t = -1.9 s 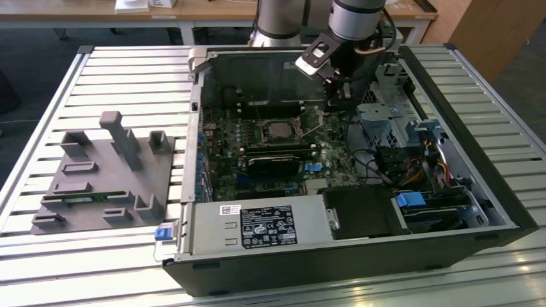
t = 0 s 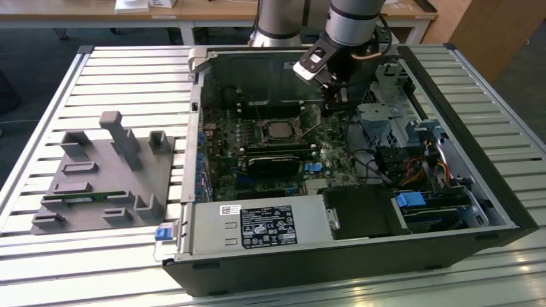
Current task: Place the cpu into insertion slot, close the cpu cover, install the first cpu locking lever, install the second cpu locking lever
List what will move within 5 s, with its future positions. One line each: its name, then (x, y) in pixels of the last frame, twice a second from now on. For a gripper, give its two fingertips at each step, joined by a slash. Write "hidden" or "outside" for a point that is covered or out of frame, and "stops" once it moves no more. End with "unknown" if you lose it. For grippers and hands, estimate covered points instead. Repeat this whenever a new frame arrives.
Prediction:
metal cpu locking lever: (312, 129) (311, 128) (311, 127) (309, 126) (307, 126) (305, 125) (304, 125) (301, 125) (299, 125) stops
gripper: (324, 119)/(324, 119) (322, 119)/(322, 119) (321, 119)/(321, 119) (320, 120)/(320, 119) (319, 120)/(319, 119) (314, 120)/(314, 120) (309, 120)/(309, 120) (304, 120)/(304, 120) (301, 121)/(301, 121) (299, 123)/(299, 123) (298, 124)/(298, 124)

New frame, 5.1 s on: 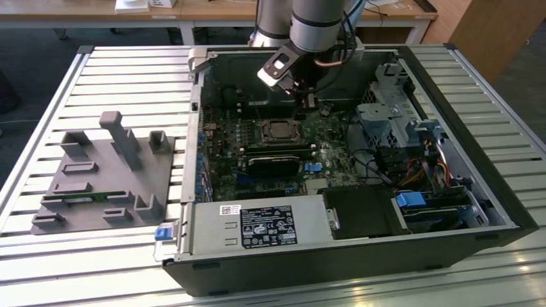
metal cpu locking lever: (295, 125) (294, 126) (292, 126) (291, 127) (290, 128) (288, 130) (287, 131) (285, 133) (284, 134) stops
gripper: (298, 124)/(298, 124) (296, 124)/(296, 124) (292, 125)/(292, 124) (289, 126)/(289, 126) (287, 128)/(287, 128) (284, 130)/(284, 129) (282, 131)/(282, 131) (279, 132)/(278, 131) (276, 132)/(276, 132) stops

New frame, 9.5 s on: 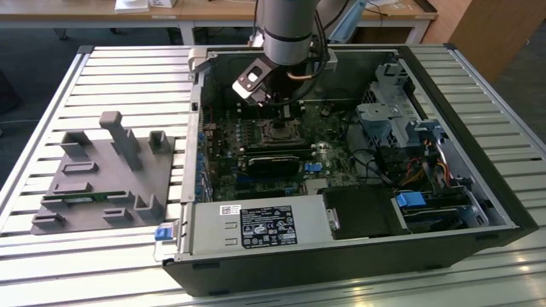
gripper: (278, 132)/(278, 132) (278, 132)/(278, 132) (278, 131)/(278, 131) (278, 131)/(278, 131) (278, 130)/(278, 130) (279, 129)/(278, 128) (279, 126)/(279, 126) (279, 122)/(279, 122) (280, 118)/(280, 117) (280, 112)/(280, 112) (280, 112)/(280, 111)

